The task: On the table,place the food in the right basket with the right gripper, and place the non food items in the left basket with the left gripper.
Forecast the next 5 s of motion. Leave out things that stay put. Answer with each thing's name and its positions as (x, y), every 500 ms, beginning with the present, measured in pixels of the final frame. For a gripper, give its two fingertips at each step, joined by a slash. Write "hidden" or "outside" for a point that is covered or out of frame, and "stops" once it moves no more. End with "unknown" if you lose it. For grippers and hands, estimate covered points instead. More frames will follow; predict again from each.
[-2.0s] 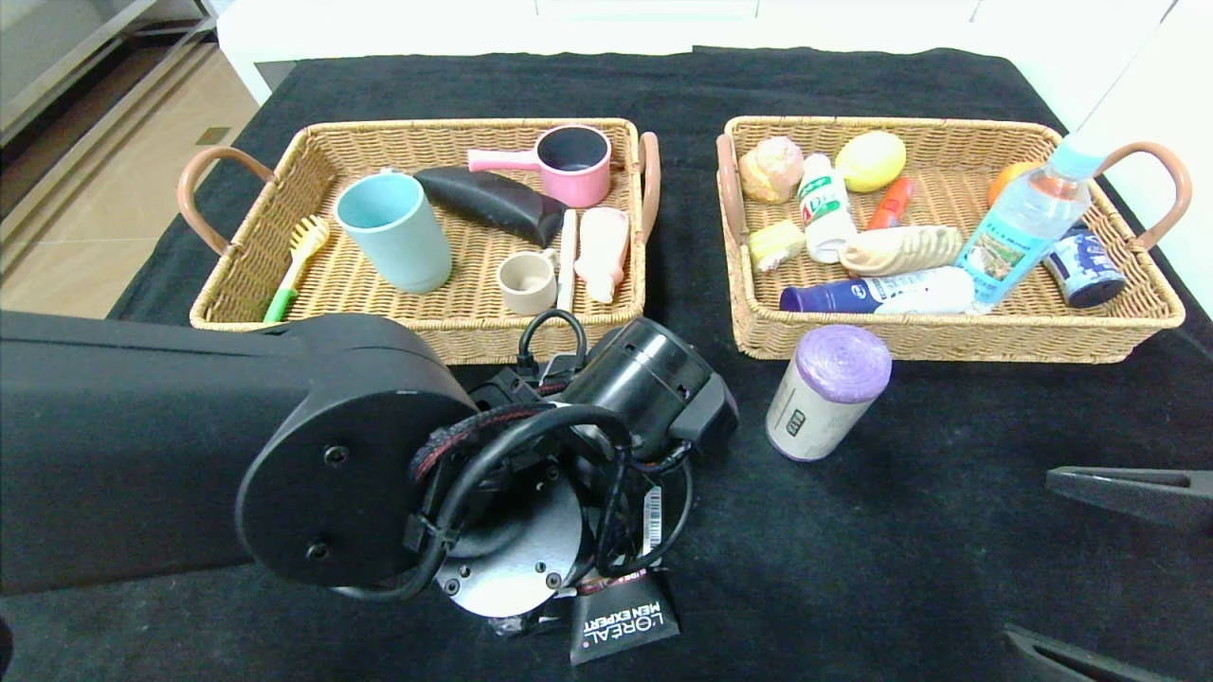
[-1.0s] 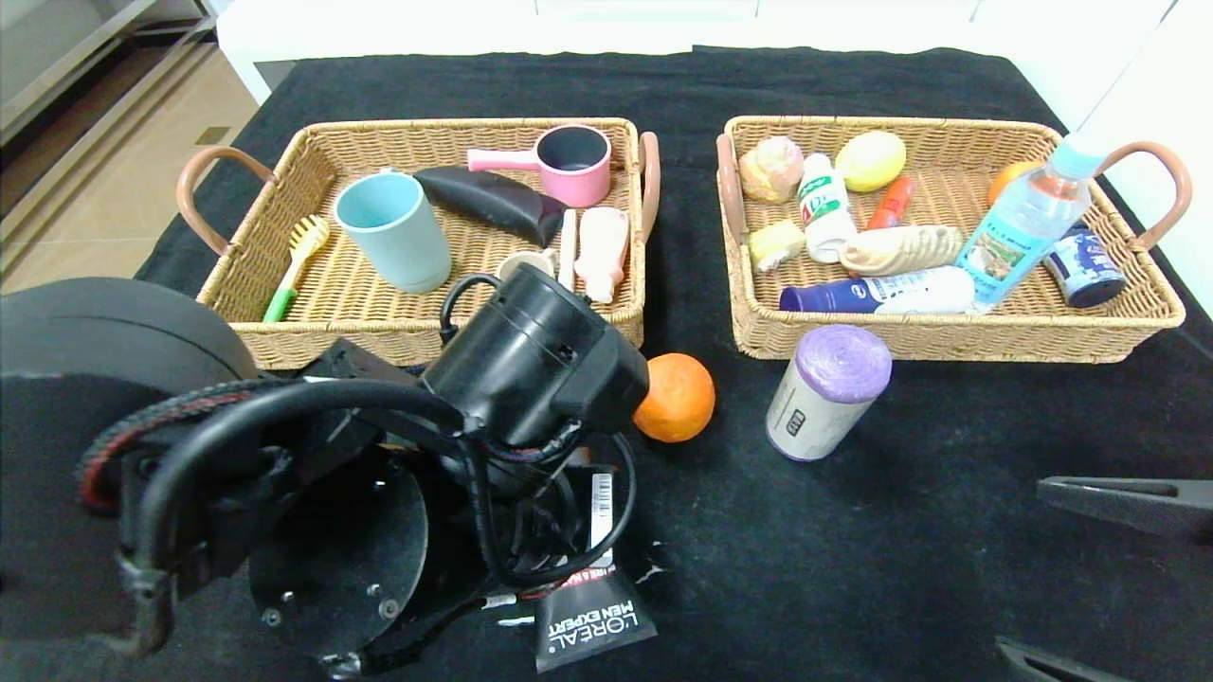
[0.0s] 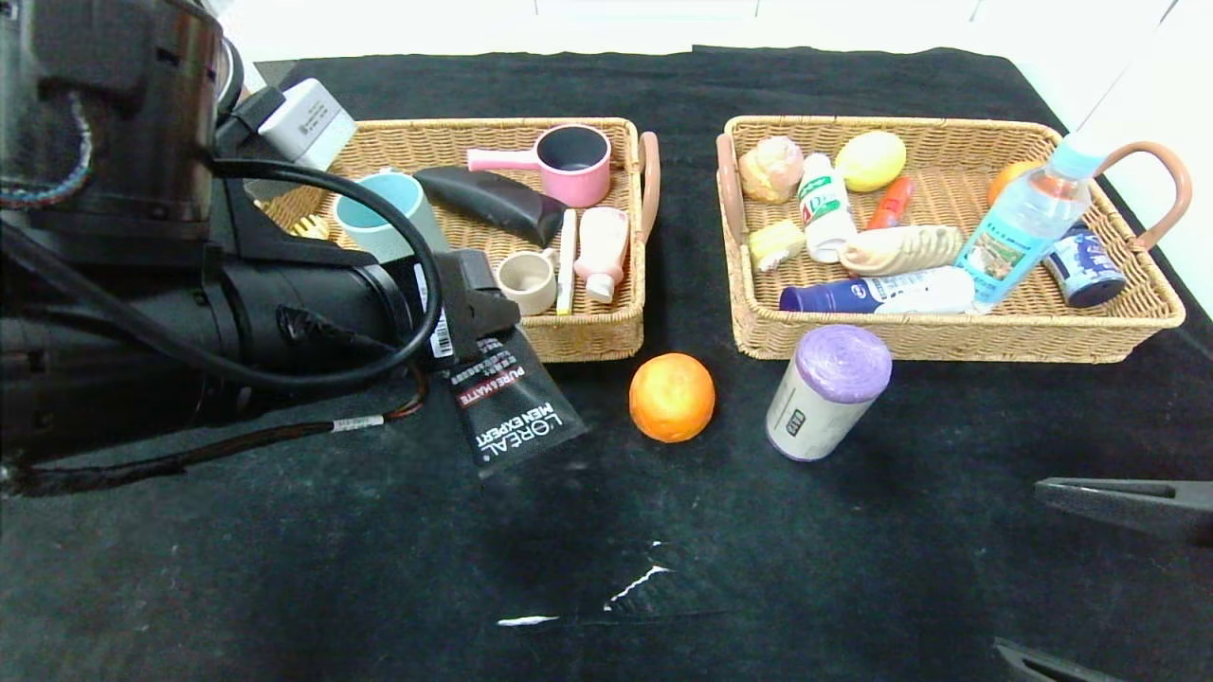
black L'Oreal tube: (500, 383) (506, 309) (512, 235) (518, 225) (531, 220) (546, 221) (550, 224) hidden hidden hidden (550, 224)
robot's left gripper: (452, 323)/(507, 310) (443, 231)/(497, 220) (465, 178)/(514, 169) (469, 168)/(516, 166) (470, 169)/(531, 166) (460, 172)/(543, 169) (478, 175)/(575, 172) (546, 228)/(658, 239) (572, 289)/(692, 318) (536, 370)/(652, 449) (518, 427)/(622, 546)
robot's right gripper: (1004, 643)/(1043, 492) (1004, 645)/(1043, 493) (1014, 643)/(1052, 489) (1017, 643)/(1055, 488) (1025, 640)/(1064, 484) (1027, 640)/(1065, 484) (1039, 639)/(1076, 480) (1086, 633)/(1119, 464) (1117, 627)/(1148, 453) (1106, 639)/(1137, 464) (1092, 636)/(1124, 465)

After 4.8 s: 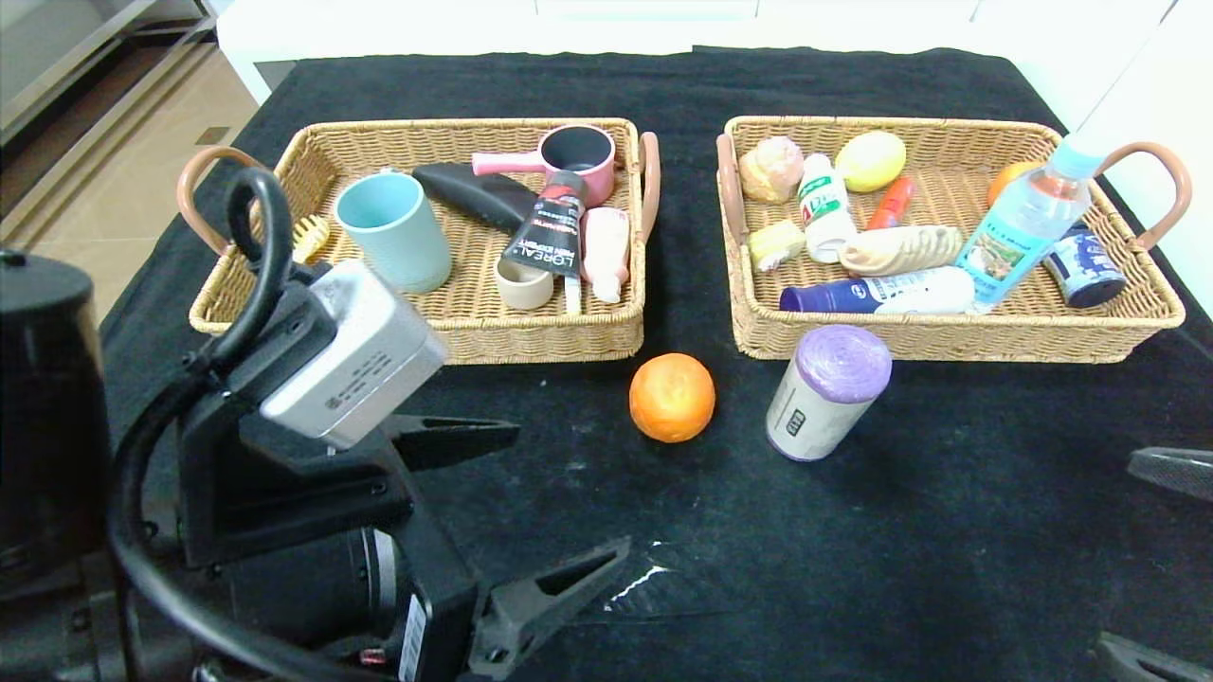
purple roll with white label: (828, 392) (828, 392) (828, 392) (828, 392) (828, 392) (828, 392) (828, 392) (828, 392) (828, 392) (832, 380) (790, 392)
robot's left gripper: (515, 435)/(617, 550) (511, 446)/(608, 571) (512, 456)/(607, 583) (507, 456)/(602, 586) (487, 442)/(584, 577) (469, 428)/(568, 569) (467, 427)/(566, 569) (470, 430)/(569, 571) (472, 433)/(571, 574) (447, 412)/(547, 534) (369, 351)/(472, 429)
robot's right gripper: (1105, 638)/(1136, 463) (1069, 625)/(1105, 463) (1131, 445)/(1191, 360) (971, 320)/(1097, 300) (825, 302)/(966, 305) (778, 335)/(908, 340) (773, 351)/(895, 359) (790, 360)/(874, 365) (797, 364)/(861, 368) (804, 343)/(870, 349) (758, 341)/(831, 348)

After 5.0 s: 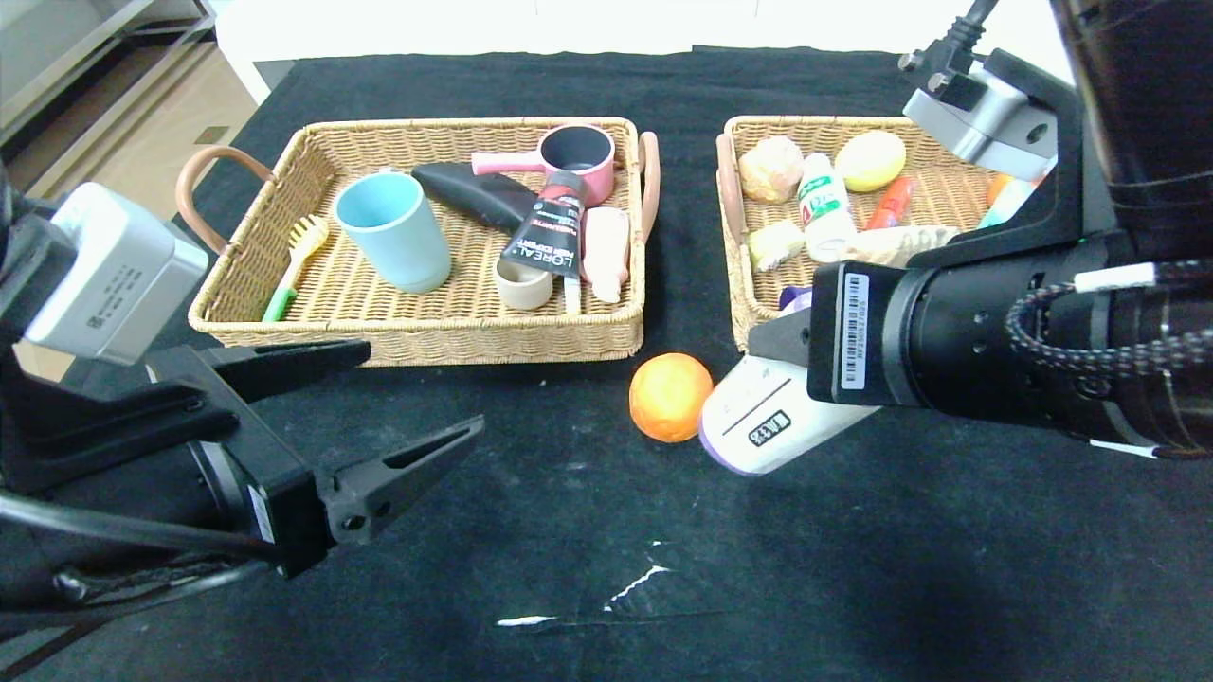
purple roll with white label: (790, 392) (700, 433) (595, 431) (552, 408) (534, 395) (539, 397) (544, 398) (542, 399) (525, 399) stops
robot's left gripper: (369, 351)/(472, 429) (336, 328)/(444, 401) (302, 330)/(412, 408) (282, 315)/(394, 395) (286, 319)/(397, 400) (294, 324)/(404, 406) (303, 330)/(411, 416) (311, 335)/(418, 422) (312, 337)/(419, 424) (317, 340)/(424, 426) (324, 345)/(430, 430)
robot's right gripper: (758, 341)/(831, 348) (665, 384)/(736, 390) (551, 392)/(623, 398) (524, 371)/(593, 376) (515, 353)/(580, 355) (519, 372)/(582, 372) (523, 371)/(586, 370) (514, 372)/(596, 371) (497, 373)/(606, 372) (488, 366)/(614, 367) (512, 358)/(642, 362)

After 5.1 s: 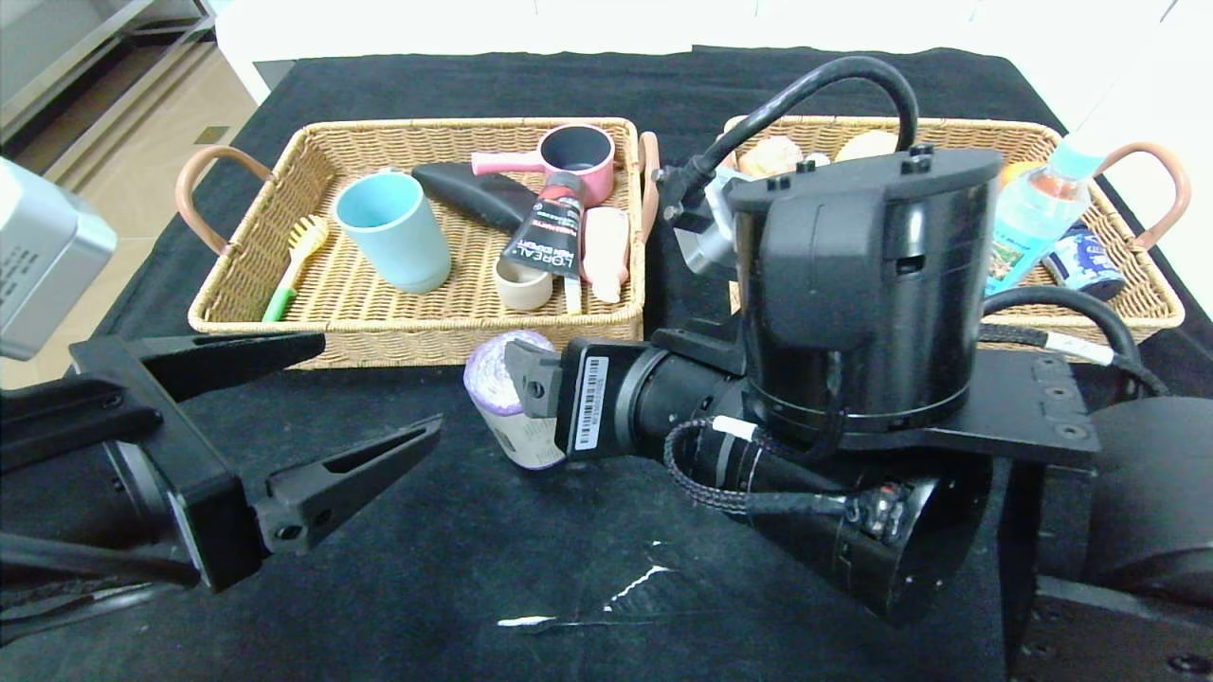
orange: hidden hidden (671, 398) (672, 397) (673, 397) (675, 396) (676, 393) (693, 375) (748, 317) (808, 243) (823, 211)
robot's left gripper: (324, 345)/(430, 430) (327, 347)/(432, 432) (328, 348)/(433, 435) (331, 350)/(435, 438) (339, 357)/(443, 447) (341, 359)/(445, 449) (343, 361)/(446, 451) (343, 361)/(447, 452) (342, 359)/(446, 450) stops
robot's right gripper: (516, 351)/(647, 357) (594, 305)/(713, 305) (613, 335)/(725, 316) (616, 377)/(721, 351) (622, 387)/(724, 359) (638, 389)/(706, 370) (638, 391)/(704, 372) (646, 364)/(717, 344) (708, 308)/(786, 280) (775, 222)/(854, 200) (784, 195)/(858, 179)

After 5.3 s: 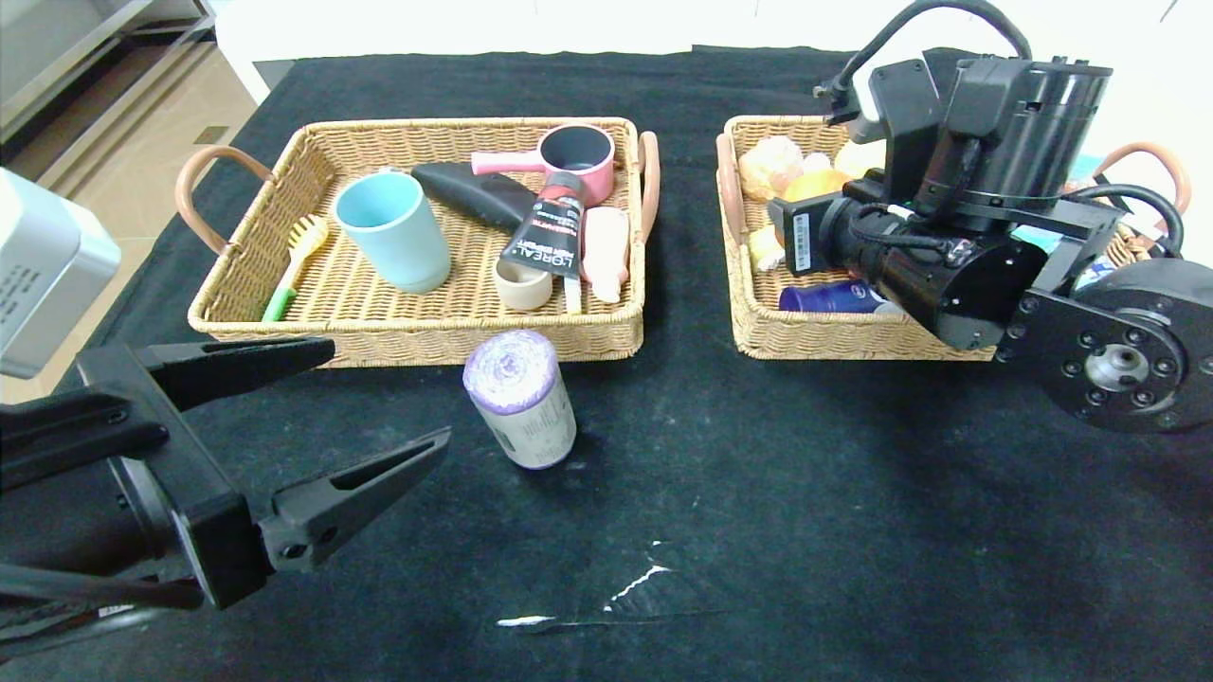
orange: (817, 212) (811, 223) (789, 250) stops
robot's left gripper: (333, 351)/(438, 442) (332, 351)/(438, 442) (333, 352)/(438, 443) (331, 350)/(437, 442) (331, 350)/(437, 443) (337, 355)/(442, 446) (339, 361)/(445, 449) (368, 378)/(476, 467) (347, 360)/(464, 446) (327, 317)/(458, 390) (391, 329)/(534, 346)
robot's right gripper: (783, 203)/(852, 188) (783, 207)/(851, 192) (768, 210)/(860, 189) (772, 213)/(876, 188) (781, 236)/(886, 194) (820, 384)/(892, 292) (876, 527)/(920, 391) (914, 560)/(952, 419) (934, 576)/(969, 425) (977, 578)/(1009, 413) (991, 575)/(1024, 406)

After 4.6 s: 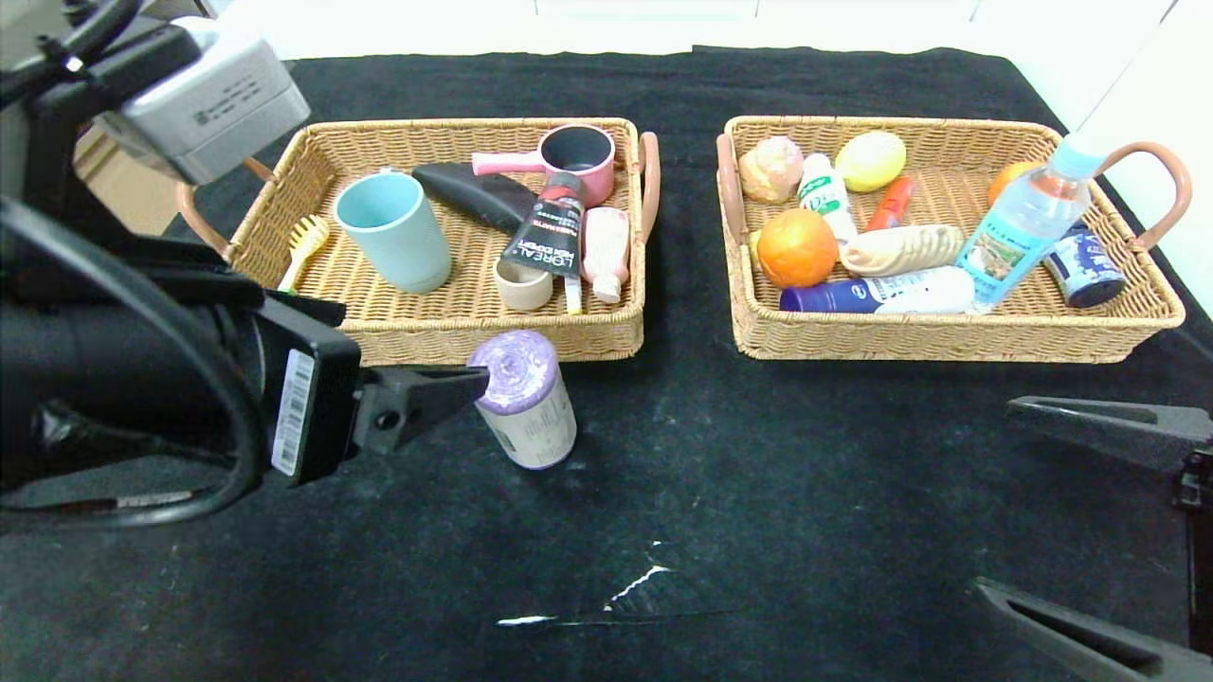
purple roll with white label: (519, 400) (519, 400) (519, 400) (519, 400) (519, 400) (520, 399) (520, 395) (508, 374) (497, 354) (486, 295) (474, 202)
robot's left gripper: (340, 313)/(474, 375) (406, 339)/(547, 347) (443, 376)/(572, 378) (455, 397)/(574, 396) (457, 402)/(571, 400) (478, 403)/(557, 403) (488, 404)/(549, 405) (490, 405)/(550, 406) (472, 380)/(534, 383) (449, 308)/(515, 310) (439, 211)/(503, 210)
robot's right gripper: (983, 579)/(1015, 412) (993, 574)/(1025, 405) (993, 575)/(1026, 405) (984, 576)/(1018, 410) (977, 577)/(1012, 412) (968, 587)/(1001, 422) (965, 588)/(998, 424) (958, 590)/(992, 427) (958, 597)/(990, 431) (955, 605)/(986, 437) (954, 606)/(985, 438)

